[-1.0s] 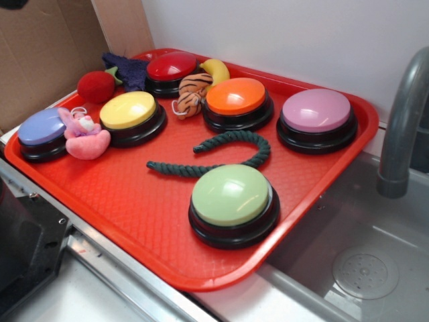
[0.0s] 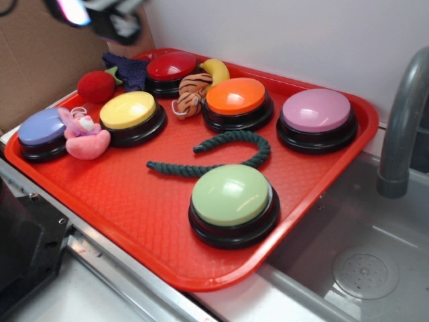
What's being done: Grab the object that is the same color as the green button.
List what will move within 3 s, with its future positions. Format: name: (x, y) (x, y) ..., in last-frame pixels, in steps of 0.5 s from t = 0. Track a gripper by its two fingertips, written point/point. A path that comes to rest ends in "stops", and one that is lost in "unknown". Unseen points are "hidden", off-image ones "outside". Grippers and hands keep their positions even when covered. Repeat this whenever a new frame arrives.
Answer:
dark green rope: (217, 155) (217, 155) (216, 155) (218, 156) (220, 156) (199, 154) (163, 131)
robot's right gripper: (92, 27)/(130, 40) (198, 91)/(247, 105) (236, 136)/(284, 150) (255, 158)/(303, 172) (269, 163)/(299, 172) (253, 163)/(270, 169) (209, 98)/(222, 103)

